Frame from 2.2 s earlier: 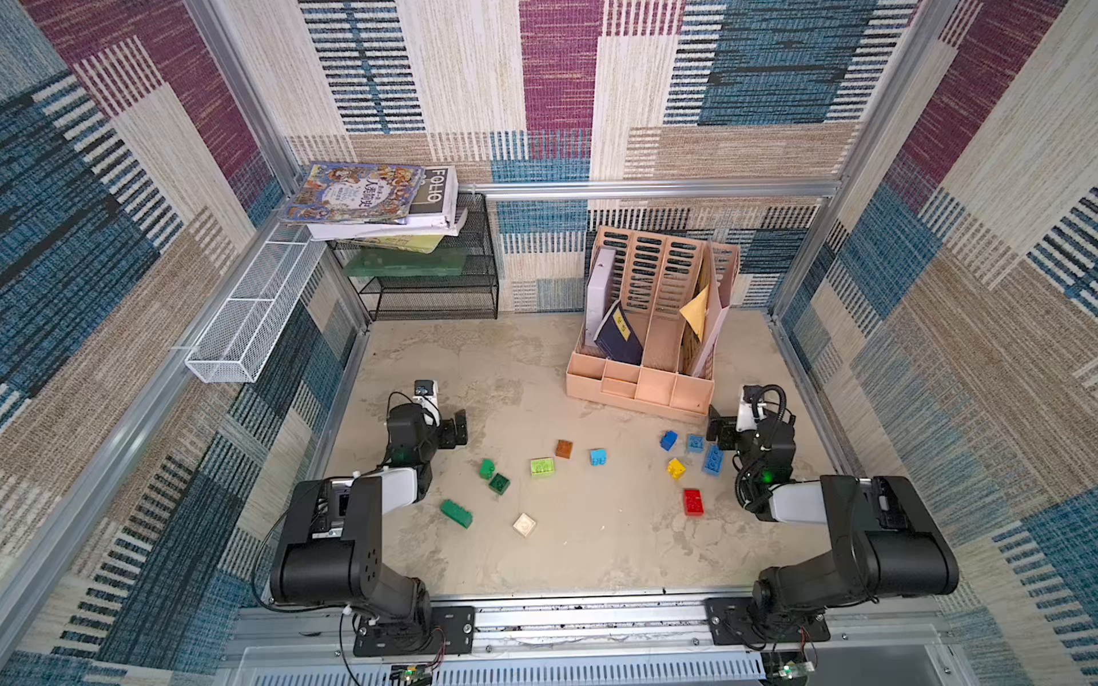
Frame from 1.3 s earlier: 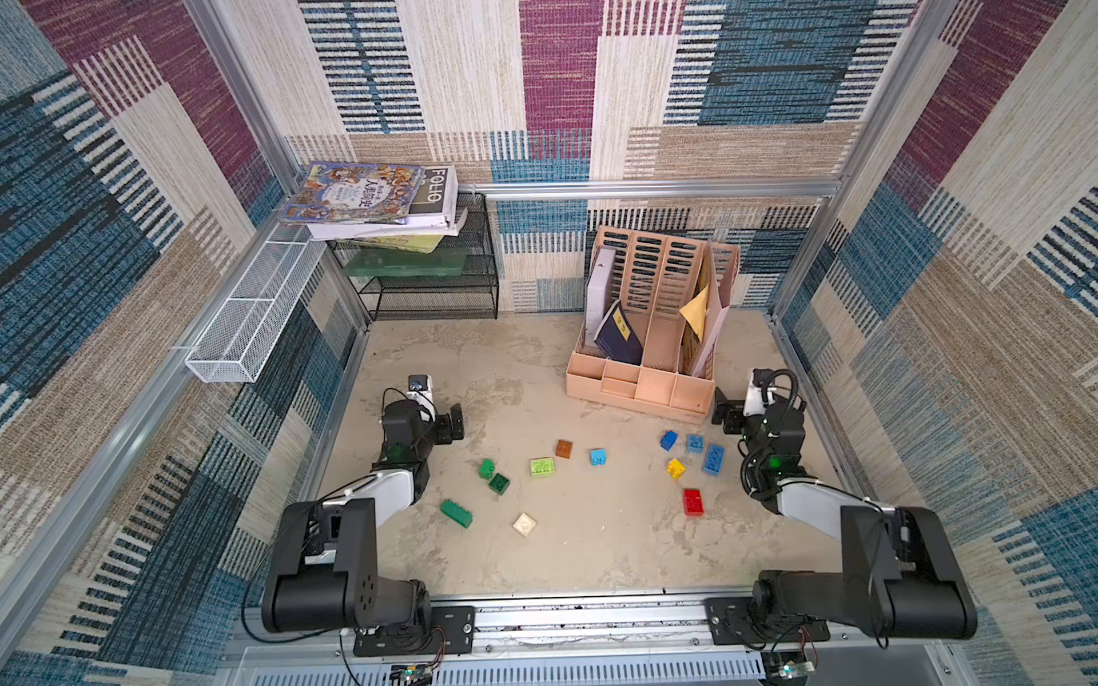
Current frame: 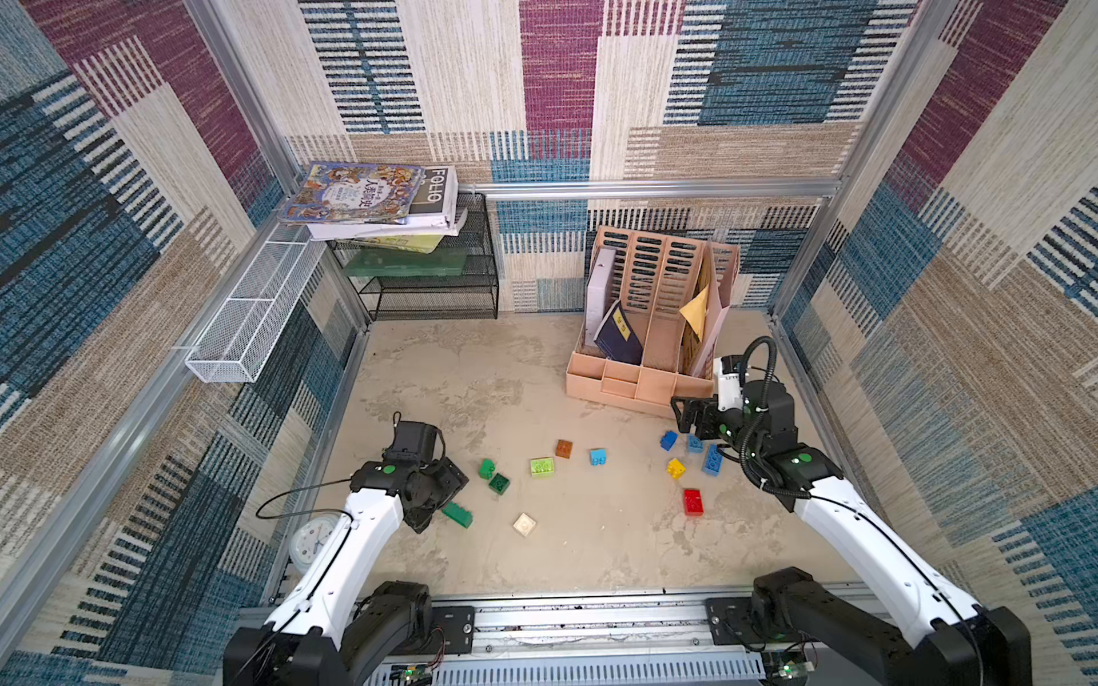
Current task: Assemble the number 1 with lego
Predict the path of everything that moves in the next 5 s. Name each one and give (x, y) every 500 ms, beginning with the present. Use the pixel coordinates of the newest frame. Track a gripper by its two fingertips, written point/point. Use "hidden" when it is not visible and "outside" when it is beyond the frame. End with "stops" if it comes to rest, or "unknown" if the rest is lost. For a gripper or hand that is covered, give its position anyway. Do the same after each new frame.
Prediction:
long green lego brick: (456, 513) (456, 513) (460, 497) (479, 455) (493, 429) (494, 428) (514, 432) (558, 477) (569, 510) stops
robot's left gripper: (431, 513)/(459, 482) (446, 517)/(460, 500) (454, 493)/(460, 485) (473, 435)/(478, 429) (488, 422)/(493, 417) (489, 420)/(494, 415) (476, 427)/(493, 411) (441, 472)/(458, 446) (436, 481)/(453, 454) stops
robot's right gripper: (674, 398)/(714, 397) (663, 397)/(703, 394) (627, 398)/(663, 384) (529, 447)/(550, 412) (497, 446)/(513, 416) (486, 438)/(493, 423) (508, 435)/(514, 424) (569, 502)/(571, 486) (574, 524)/(573, 501) (563, 522)/(562, 495) (567, 522)/(567, 507)

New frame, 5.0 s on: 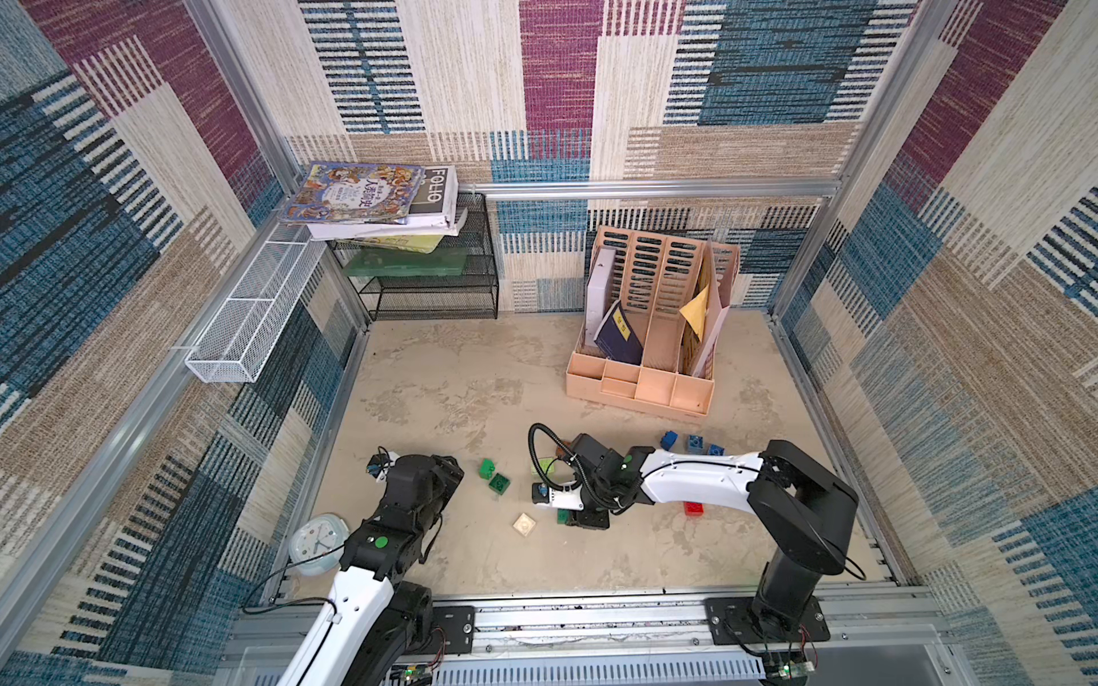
small green lego brick: (486, 468) (486, 468) (486, 468) (486, 468) (486, 468) (486, 468) (516, 458) (536, 455) (542, 460) (546, 460) (562, 483)
robot's left gripper: (436, 487)/(453, 459) (438, 486)/(457, 460) (456, 468)/(484, 449) (470, 465)/(496, 462) (479, 467)/(499, 468) (484, 470)/(494, 470) (504, 448)/(513, 447) (541, 454)/(548, 452) (545, 456)/(550, 454) (538, 459)/(554, 454) (483, 464)/(510, 457)
robot's right gripper: (569, 523)/(568, 507) (573, 528)/(572, 503) (580, 479)/(592, 447) (606, 438)/(629, 420) (608, 435)/(632, 418) (609, 435)/(633, 418) (564, 465)/(578, 430) (549, 471)/(556, 432) (542, 465)/(545, 442) (543, 464)/(544, 448) (580, 496)/(581, 480)

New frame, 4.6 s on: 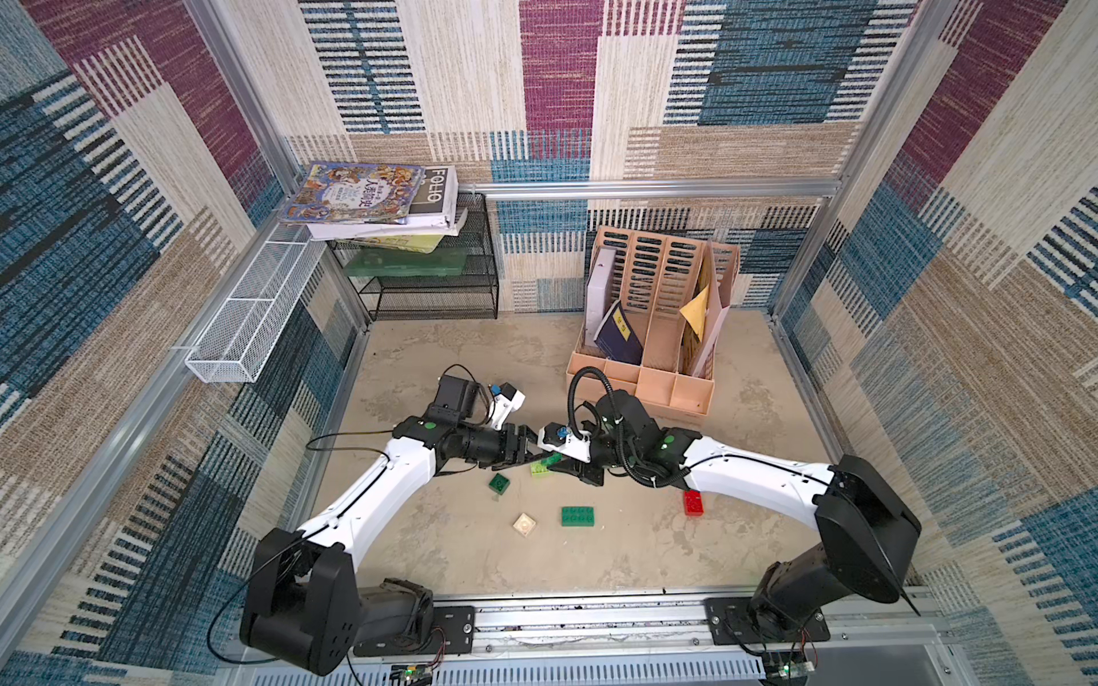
small green lego brick: (551, 460) (565, 489) (575, 511) (574, 511) (572, 511) (569, 510) (566, 509) stops
robot's left gripper: (533, 458)/(551, 453) (469, 468)/(497, 458) (444, 470)/(472, 455) (443, 471)/(471, 456) (441, 471)/(470, 456) (441, 472)/(469, 457) (440, 472)/(469, 457) (439, 473)/(467, 458) (441, 475)/(470, 461) (474, 471)/(505, 464) (483, 478)/(513, 483)
robot's right gripper: (550, 465)/(552, 450) (581, 506)/(582, 490) (573, 519)/(573, 503) (579, 521)/(578, 505) (574, 521)/(573, 505) (571, 520)/(572, 504) (574, 520)/(574, 505) (567, 520)/(567, 500) (571, 499)/(580, 460) (614, 438)/(642, 420) (626, 431)/(655, 415)

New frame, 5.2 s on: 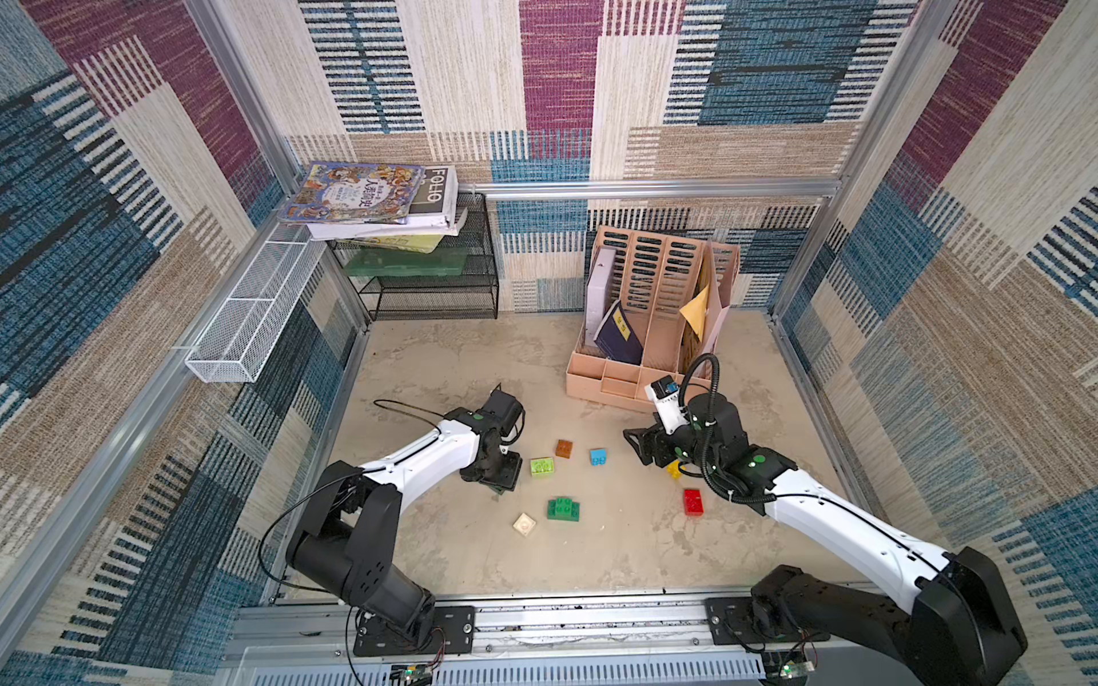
small dark green lego brick: (499, 484) hidden hidden (539, 432) (554, 431) (566, 432) (568, 432) (571, 432) (596, 447) hidden hidden
robot's left gripper: (485, 477)/(512, 483) (492, 479)/(512, 485) (494, 478)/(508, 482) (526, 433)/(539, 432) (550, 424)/(559, 423) (566, 426)/(571, 425) (568, 426)/(573, 425) (567, 429)/(571, 428) (513, 429)/(538, 427) (450, 454)/(480, 440) (446, 457)/(476, 441)
robot's right gripper: (626, 431)/(655, 416) (626, 431)/(655, 415) (626, 429)/(654, 414) (595, 427)/(616, 398) (583, 440)/(595, 399) (577, 447)/(582, 406) (566, 445)/(568, 416) (561, 440)/(563, 420) (600, 453)/(605, 437) (607, 483)/(617, 475) (606, 493)/(628, 480)

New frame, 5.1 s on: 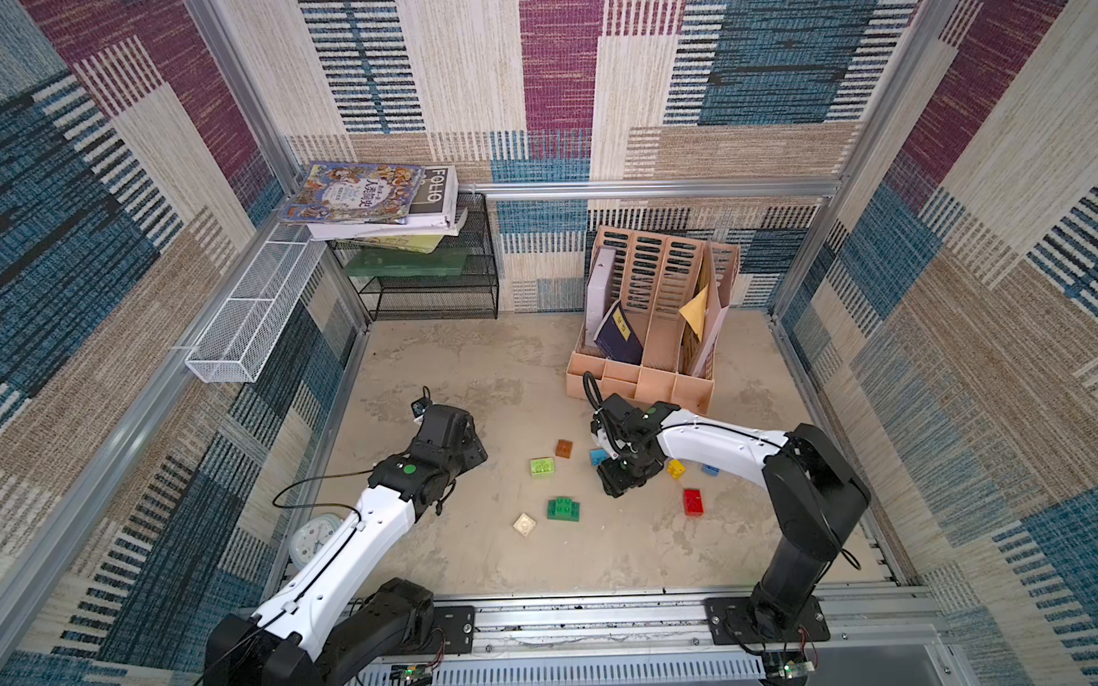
robot's left gripper: (446, 457)/(476, 441) (448, 455)/(477, 439) (447, 455)/(476, 439) (445, 457)/(474, 441) (440, 474)/(467, 455) (433, 486)/(457, 463) stops
robot's right gripper: (607, 491)/(630, 478) (608, 492)/(627, 478) (609, 489)/(621, 480) (606, 479)/(616, 469) (571, 496)/(572, 480) (556, 511)/(554, 495) stops

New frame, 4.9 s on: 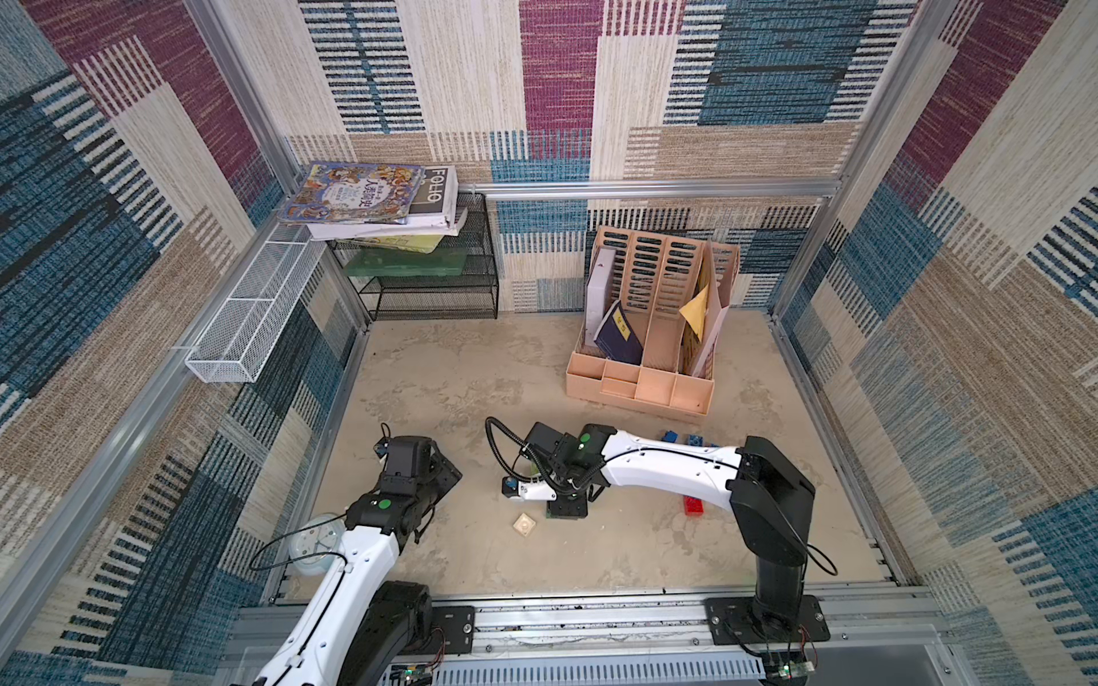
cream lego brick: (523, 523) (523, 523) (523, 523) (523, 523) (523, 523) (523, 523) hidden hidden hidden hidden (525, 439)
robot's left gripper: (427, 489)/(451, 465) (427, 490)/(450, 466) (425, 488)/(449, 464) (435, 480)/(458, 460) (475, 468)/(503, 456) (490, 508)/(522, 507) (509, 514)/(542, 528) (520, 518)/(542, 530) (522, 525)/(538, 534) (512, 487)/(528, 492) (530, 430)/(541, 428)
robot's right gripper: (561, 514)/(560, 499) (557, 510)/(558, 495) (558, 516)/(560, 486) (569, 475)/(587, 436) (632, 416)/(668, 406) (641, 419)/(678, 410) (645, 423)/(681, 413) (648, 424)/(685, 415) (647, 423)/(684, 414) (633, 419)/(666, 402) (592, 445)/(605, 397)

